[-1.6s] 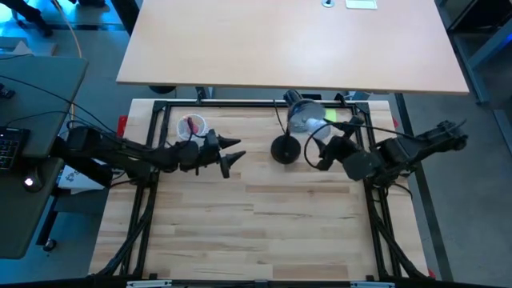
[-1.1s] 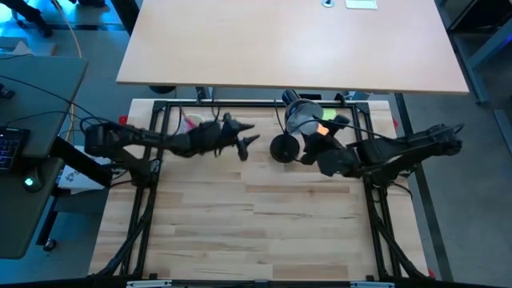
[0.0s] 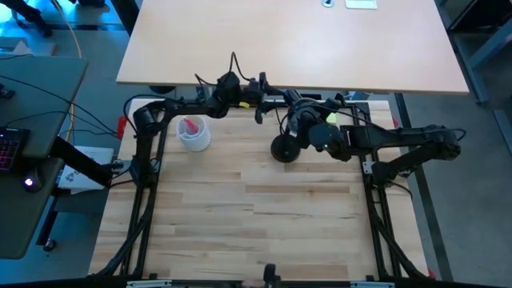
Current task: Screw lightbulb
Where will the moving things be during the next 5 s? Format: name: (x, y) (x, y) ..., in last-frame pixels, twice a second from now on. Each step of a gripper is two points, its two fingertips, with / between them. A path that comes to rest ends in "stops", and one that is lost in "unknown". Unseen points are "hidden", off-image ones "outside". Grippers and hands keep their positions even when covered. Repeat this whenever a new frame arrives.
black desk lamp: (298, 126) (299, 127) (301, 129) (303, 132) (307, 136) stops
robot's left gripper: (286, 96)/(286, 105) (288, 101)/(287, 110) (288, 103)/(286, 111) (289, 106)/(287, 115) (288, 112)/(285, 121) (289, 115)/(286, 124) (292, 106)/(289, 119) (290, 107)/(286, 120) (285, 103)/(282, 117) (274, 108)/(271, 120) (285, 120)/(282, 132)
robot's right gripper: (297, 115)/(307, 102) (296, 114)/(308, 103) (295, 114)/(309, 107) (299, 118)/(313, 107) (301, 129)/(313, 114) (302, 135)/(311, 118) (301, 135)/(310, 118) (298, 135)/(308, 119) (300, 140)/(311, 123) (310, 151)/(321, 134) (310, 138)/(324, 124)

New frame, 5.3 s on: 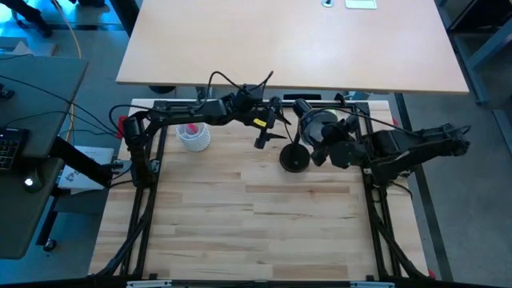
white light bulb: (321, 130) (318, 147) (315, 165) (306, 175) (296, 183) (290, 188) stops
robot's left gripper: (290, 125)/(286, 137) (279, 122)/(276, 135) (264, 136)/(261, 148) (274, 161)/(271, 173) (264, 176)/(260, 190) (273, 174)/(269, 189) (278, 176)/(275, 190) (283, 181)/(279, 194) (283, 181)/(280, 191) stops
robot's right gripper: (309, 136)/(322, 123) (311, 138)/(321, 127) (314, 170)/(318, 156) (310, 203)/(309, 187) (294, 204)/(292, 190) (292, 197)/(290, 184) stops

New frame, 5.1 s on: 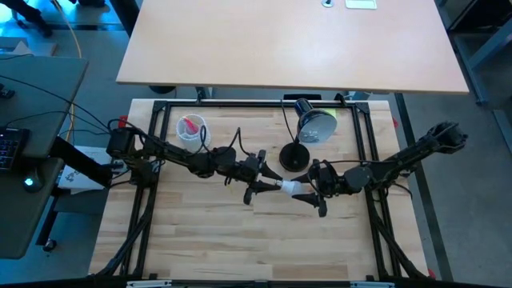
white light bulb: (290, 186) (290, 187) (290, 188) (290, 188) (289, 189) (284, 186) (277, 180) (268, 173) (266, 178) (265, 183) (279, 177)
robot's left gripper: (283, 179)/(281, 187) (282, 183)/(281, 190) (283, 184)/(281, 189) (282, 185)/(280, 190) (282, 185)/(280, 190) (281, 186)/(279, 191) (265, 174)/(264, 179) (258, 168)/(256, 173) (259, 175)/(256, 180) stops
robot's right gripper: (291, 195)/(290, 182) (291, 195)/(290, 182) (291, 195)/(290, 181) (292, 197)/(290, 183) (292, 200)/(290, 182) (295, 195)/(297, 174) (299, 209)/(302, 189) (275, 202)/(275, 185) (273, 190)/(271, 179) (266, 187)/(264, 178) (266, 187)/(266, 178)

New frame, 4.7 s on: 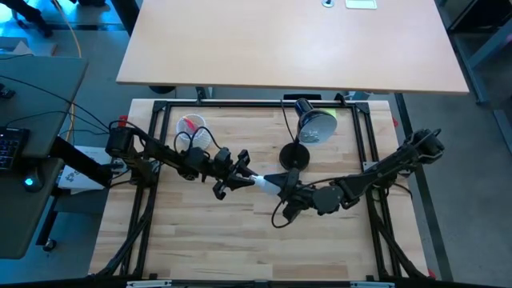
white light bulb: (265, 183) (289, 172) (313, 161) (328, 154) hidden hidden hidden hidden hidden hidden hidden
robot's left gripper: (259, 177)/(255, 182) (261, 173)/(256, 181) (264, 171)/(261, 180) (266, 158)/(265, 166) (278, 124)/(277, 129) (291, 113)/(287, 118) (296, 121)/(291, 126) (295, 127)/(289, 132) (292, 132)/(285, 137) (292, 131)/(288, 135) (295, 125)/(293, 128)
robot's right gripper: (265, 185)/(264, 177) (269, 186)/(271, 175) (296, 189)/(301, 173) (318, 147)/(327, 133) (314, 138)/(321, 126) (313, 129)/(319, 116) (311, 125)/(317, 113) (312, 121)/(319, 108) (310, 121)/(320, 109) (306, 122)/(319, 116) (305, 123)/(318, 116)

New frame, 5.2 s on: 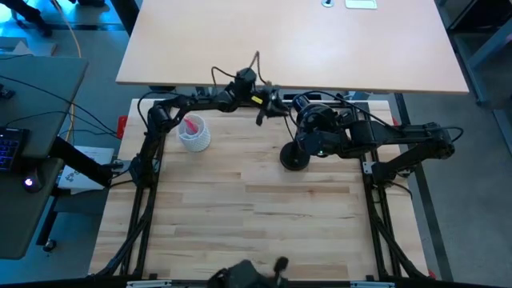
black desk lamp: (307, 131) (307, 131) (307, 131) (307, 131) (305, 130) (304, 130) (303, 131) (303, 131) (301, 130) (301, 130) (297, 136)
robot's left gripper: (291, 111)/(289, 115) (290, 106)/(285, 112) (293, 107)/(286, 116) (303, 110)/(293, 118) (301, 115)/(289, 122) (300, 106)/(288, 114) (303, 115)/(291, 123) (302, 118)/(289, 126) (299, 110)/(286, 119) (300, 115)/(288, 123) (298, 119)/(286, 126)
robot's right gripper: (305, 123)/(318, 116) (305, 123)/(318, 116) (305, 124)/(317, 116) (304, 126)/(317, 118) (304, 127)/(316, 118) (302, 126)/(314, 118) (302, 126)/(313, 118) (298, 127)/(310, 119) (302, 125)/(314, 117) (302, 131)/(311, 118) (298, 137)/(304, 123)

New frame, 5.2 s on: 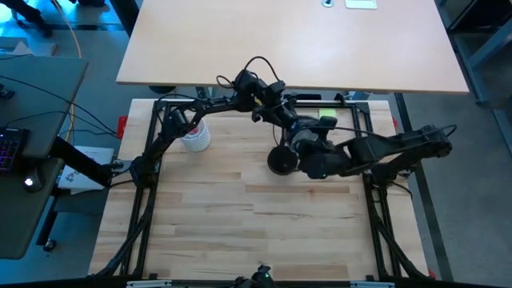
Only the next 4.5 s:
robot's left gripper: (298, 121)/(286, 127) (301, 130)/(288, 135) (301, 129)/(289, 135) (302, 130)/(289, 135) stops
robot's right gripper: (299, 140)/(304, 126) (301, 141)/(306, 128) (302, 140)/(308, 127) (304, 141)/(310, 127) (304, 136)/(310, 124) (301, 135)/(308, 122) (295, 140)/(306, 129) (300, 137)/(311, 131) (301, 148)/(308, 136) (306, 154)/(312, 138)

